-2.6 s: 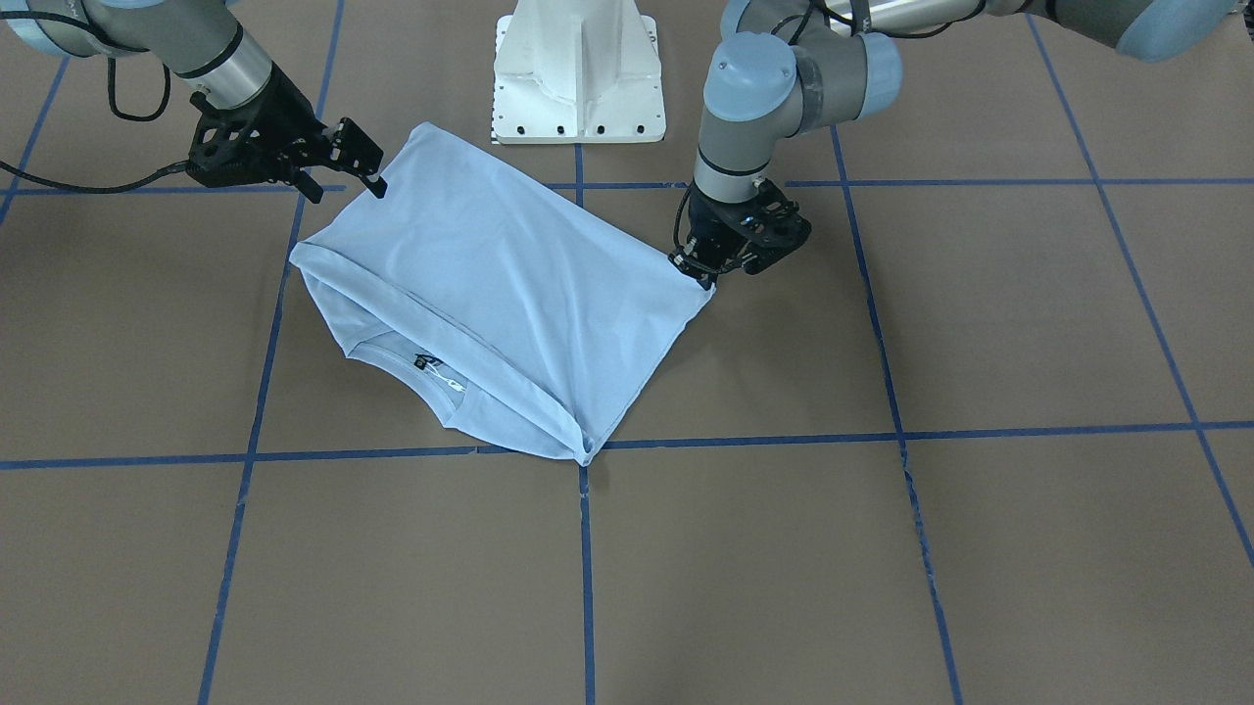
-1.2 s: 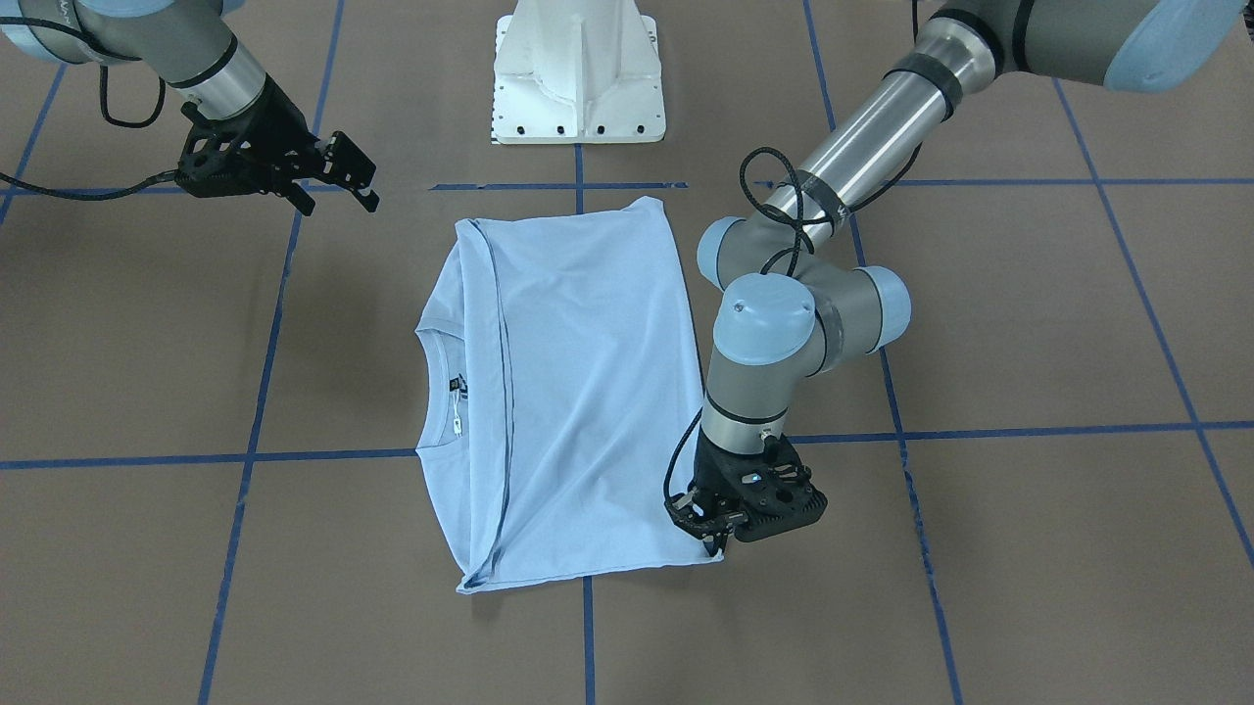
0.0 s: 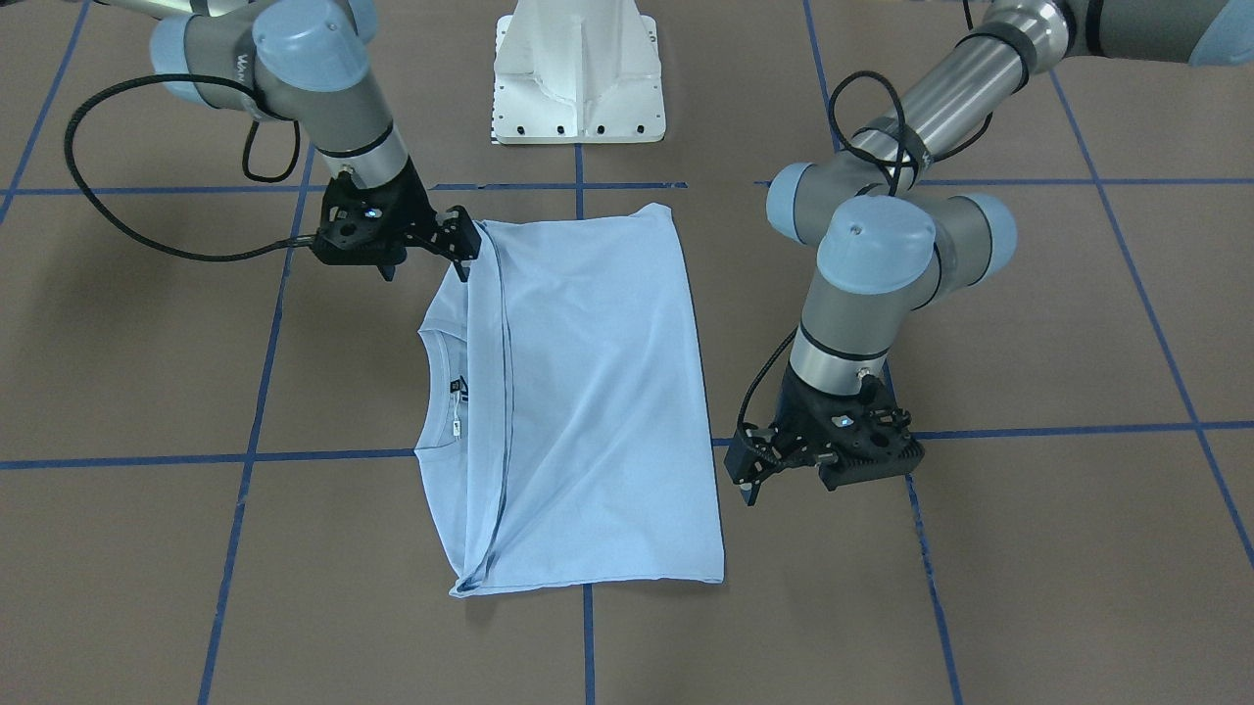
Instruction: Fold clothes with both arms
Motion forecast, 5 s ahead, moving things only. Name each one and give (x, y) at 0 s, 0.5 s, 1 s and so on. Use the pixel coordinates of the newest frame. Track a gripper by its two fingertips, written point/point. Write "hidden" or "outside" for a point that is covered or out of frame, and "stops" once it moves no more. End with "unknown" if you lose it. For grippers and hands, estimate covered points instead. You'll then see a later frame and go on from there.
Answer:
robot's left gripper: (822, 489)/(748, 502) (843, 434)/(767, 444) (848, 426)/(773, 436) stops
robot's right gripper: (464, 277)/(396, 277) (516, 267)/(449, 282) (542, 228)/(482, 256) (534, 227)/(481, 260) (519, 237)/(485, 259) (509, 246)/(496, 255) (509, 247)/(493, 257) (499, 250)/(483, 260) stops

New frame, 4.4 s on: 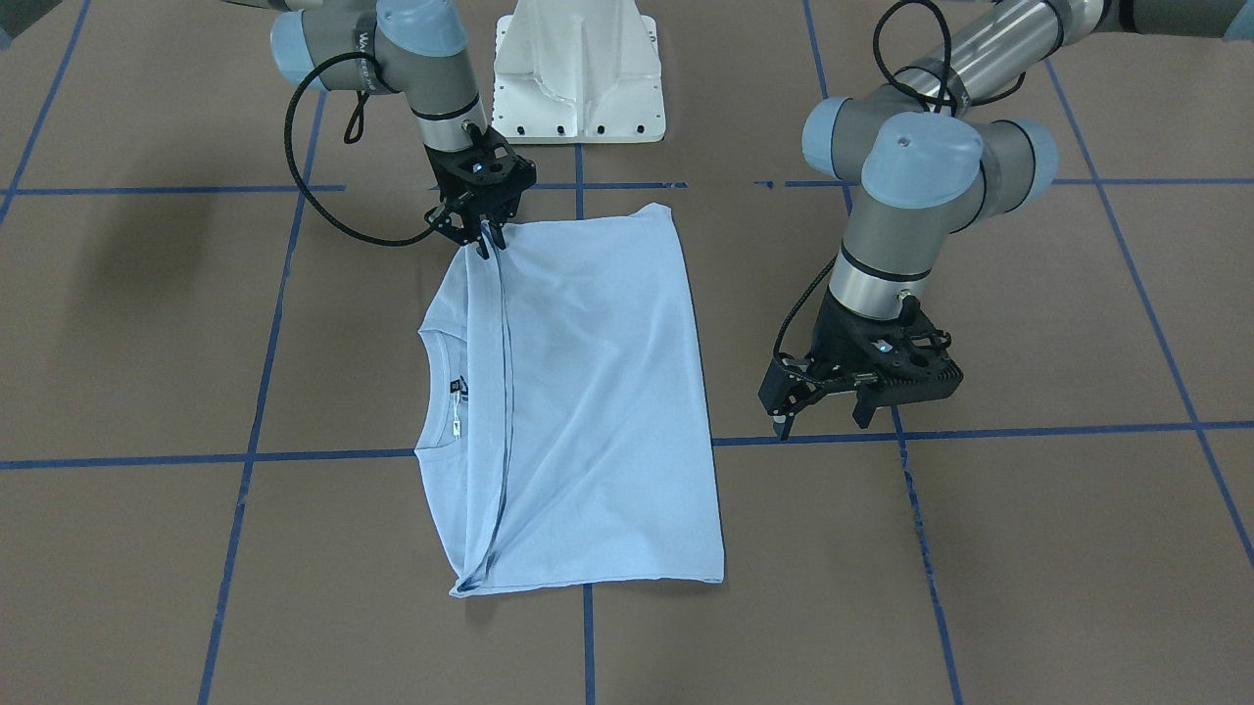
robot's right gripper: (500, 248)/(485, 257) (500, 246)/(486, 255) (496, 247)/(488, 252) (494, 248)/(492, 249) (458, 248)/(457, 248) (432, 246)/(432, 246) (445, 242)/(428, 250) (503, 246)/(450, 272) (503, 264)/(463, 283) (498, 268)/(475, 280) (498, 267)/(479, 277)

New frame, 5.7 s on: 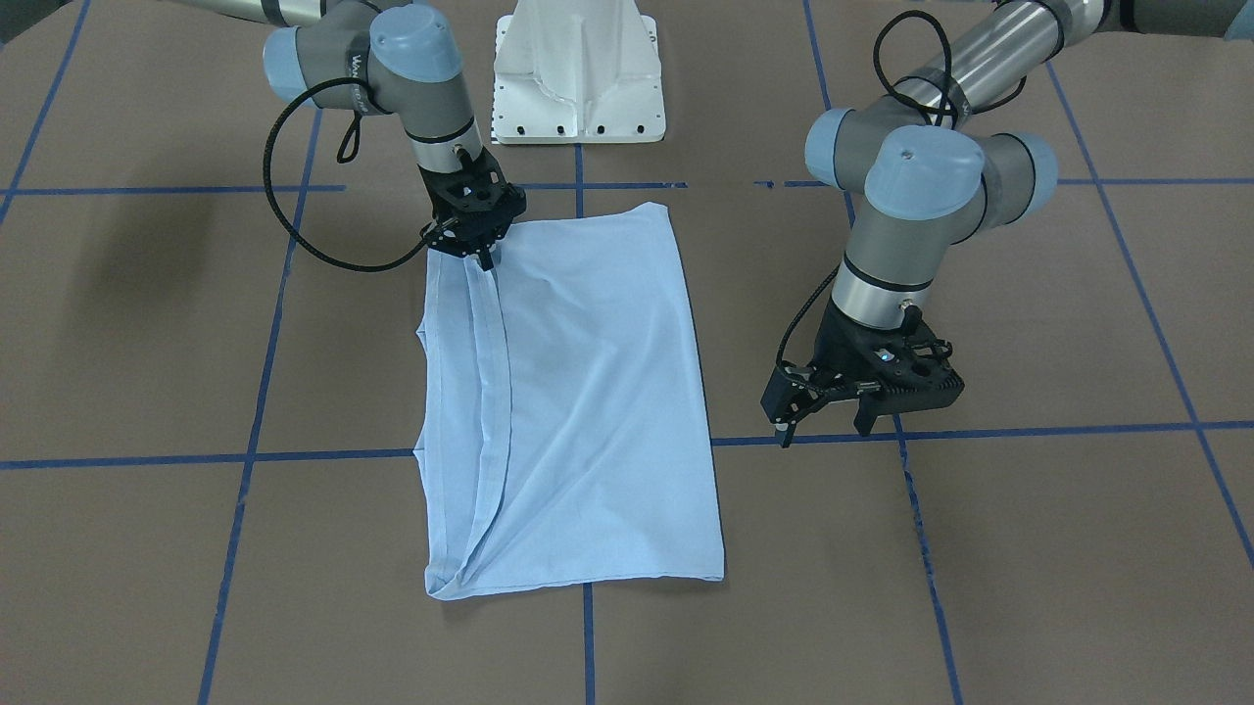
light blue T-shirt: (566, 401) (556, 399) (546, 397) stops
robot's left gripper: (856, 436)/(782, 445) (855, 436)/(782, 445) (856, 436)/(783, 445) (856, 440)/(783, 449) (844, 438)/(772, 445) (762, 349)/(701, 360) (656, 220)/(606, 235) (643, 192)/(596, 210) (639, 191)/(596, 208) (631, 195)/(595, 211) (623, 199)/(597, 210)
robot's right gripper: (487, 267)/(487, 267) (459, 276)/(459, 276) (405, 260)/(405, 260) (401, 262)/(374, 271) (445, 272)/(374, 293) (469, 265)/(398, 283) stops

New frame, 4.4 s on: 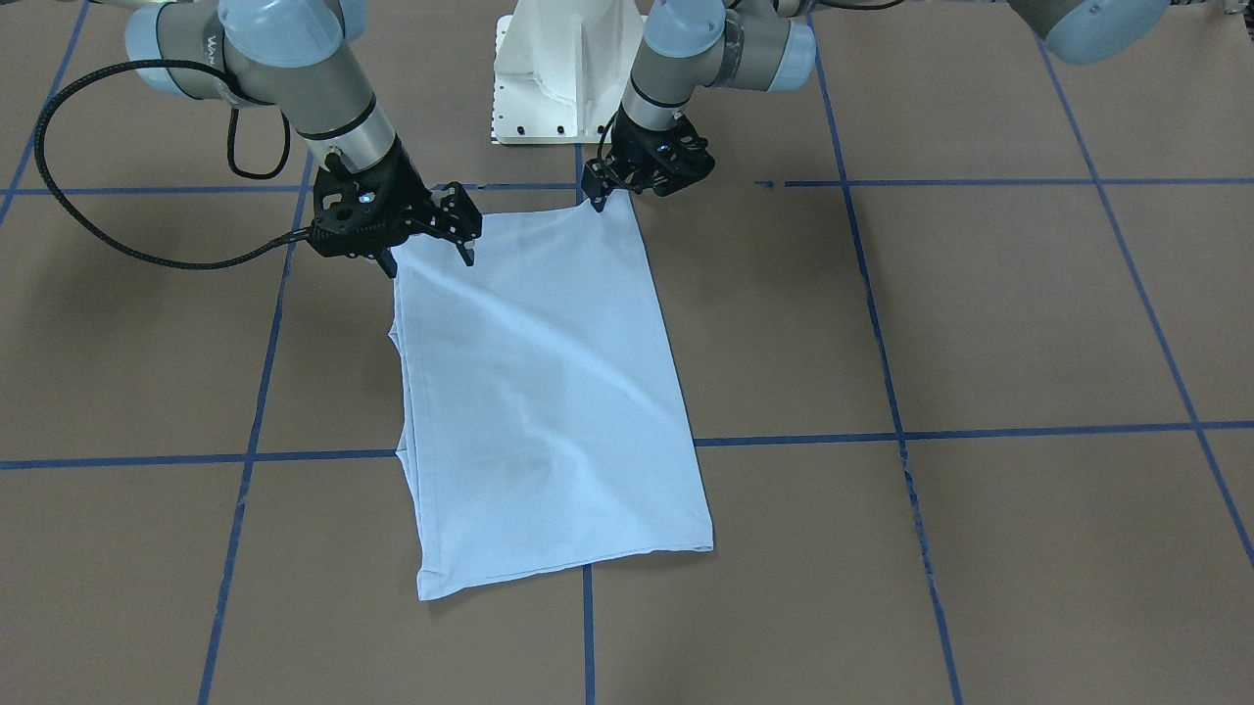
robot's left gripper: (633, 193)/(594, 210) (628, 197)/(596, 211) (610, 203)/(604, 205) (610, 203)/(609, 203) (622, 209)/(620, 209) stops
robot's right gripper: (470, 262)/(399, 274) (468, 262)/(397, 274) (466, 264)/(395, 275) (464, 264)/(395, 272) (497, 241)/(434, 238) (503, 227)/(446, 215) (482, 231)/(426, 217) (464, 235)/(409, 220) (457, 237)/(402, 220) (451, 238)/(414, 227) (445, 236)/(440, 234)

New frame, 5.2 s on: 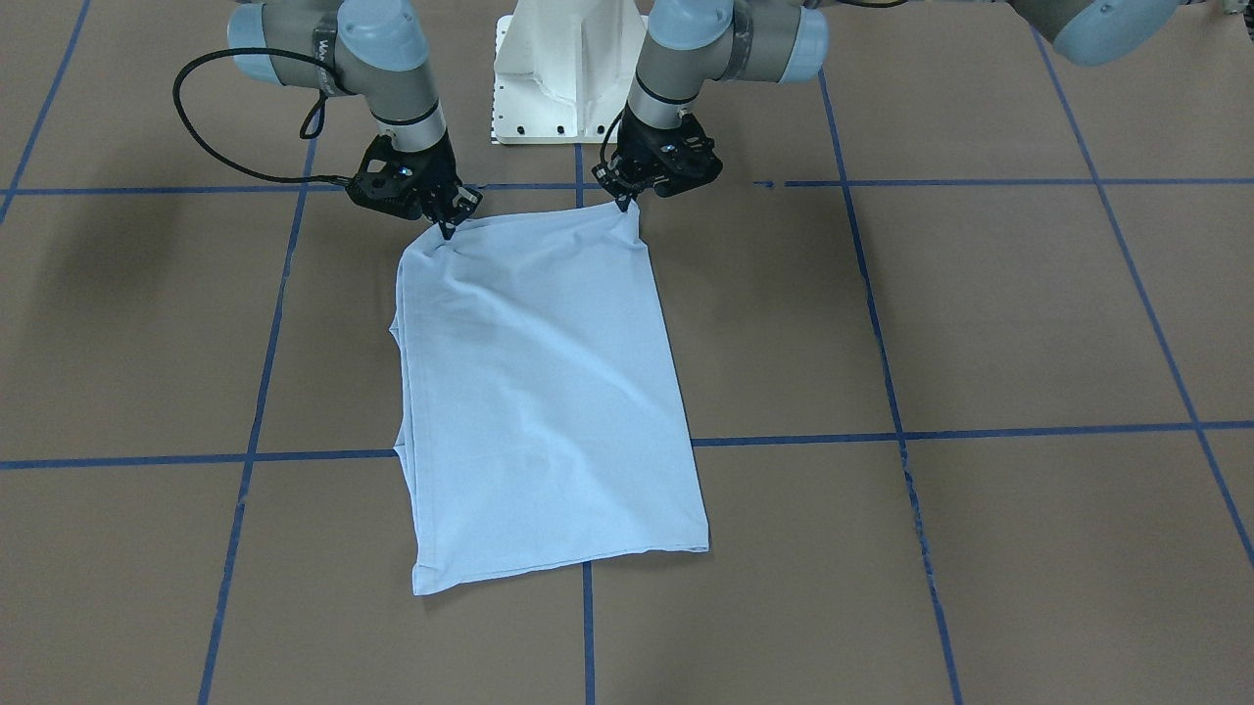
light blue T-shirt: (543, 396) (546, 367) (549, 338) (552, 330) (555, 339) (557, 348) (558, 356) (557, 364) (549, 384) stops
robot's left gripper: (622, 209)/(621, 210) (624, 205)/(622, 205) (632, 171)/(630, 171) (636, 106)/(634, 106) (638, 139)/(636, 140) (647, 249)/(646, 249) (658, 285)/(656, 286) (676, 378)/(674, 379) (727, 438)/(685, 457) (762, 431)/(700, 453) (811, 406)/(749, 421)
robot's right gripper: (449, 236)/(447, 236) (455, 232)/(453, 231) (471, 186)/(469, 185) (473, 134)/(471, 134) (471, 185)/(469, 185) (471, 261)/(469, 261) (474, 293)/(472, 292) (470, 392)/(469, 391) (449, 482)/(410, 467) (440, 490)/(370, 466) (469, 437)/(398, 419)

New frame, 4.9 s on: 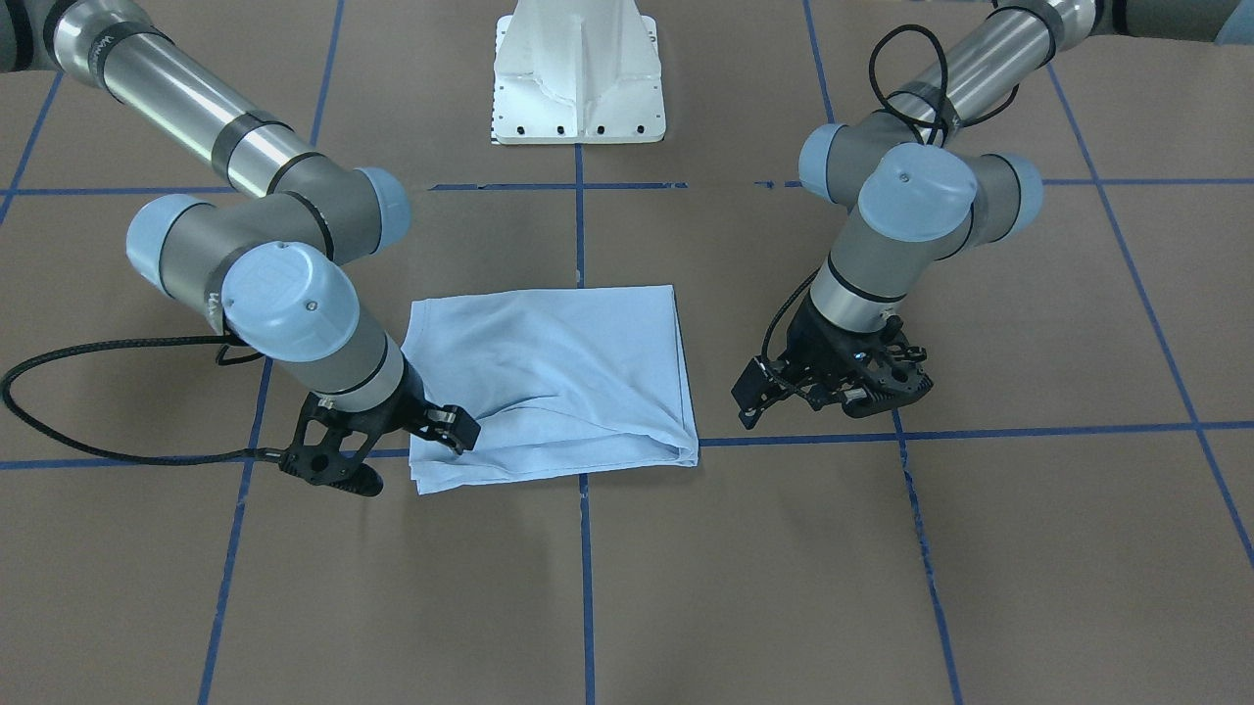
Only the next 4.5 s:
robot's left gripper: (807, 410)/(745, 426) (814, 393)/(751, 405) (811, 384)/(748, 396) (810, 383)/(748, 395) (834, 386)/(770, 396) (1009, 406)/(937, 409) outside/(1201, 359) outside outside outside
robot's right gripper: (458, 448)/(387, 429) (491, 418)/(421, 405) (482, 450)/(409, 442) (431, 494)/(354, 488) (357, 534)/(269, 534) (142, 531)/(42, 543) outside outside outside outside

